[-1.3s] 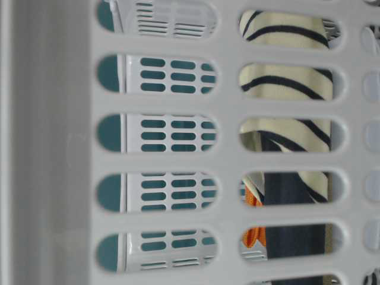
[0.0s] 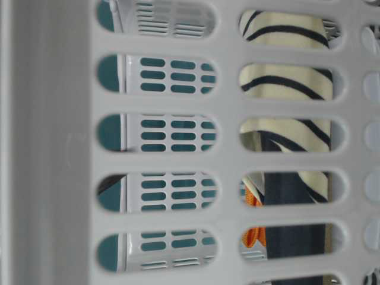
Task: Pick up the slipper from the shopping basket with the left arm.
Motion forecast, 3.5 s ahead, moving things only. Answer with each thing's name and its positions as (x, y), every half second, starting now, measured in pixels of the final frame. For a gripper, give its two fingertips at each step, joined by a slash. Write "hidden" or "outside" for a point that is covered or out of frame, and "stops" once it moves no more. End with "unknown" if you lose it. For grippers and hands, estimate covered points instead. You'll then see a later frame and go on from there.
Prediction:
navy slipper with cream striped band: (290, 151) (292, 152) (294, 153) (140, 140) (69, 154) (76, 153) (83, 152) (85, 152)
black and white robot gripper: (137, 151)/(86, 113) (199, 137)/(168, 108) (262, 123)/(250, 104) (101, 116)/(92, 101) (34, 133)/(25, 117) (41, 132)/(32, 115) (48, 131)/(39, 114) (49, 131)/(40, 114)

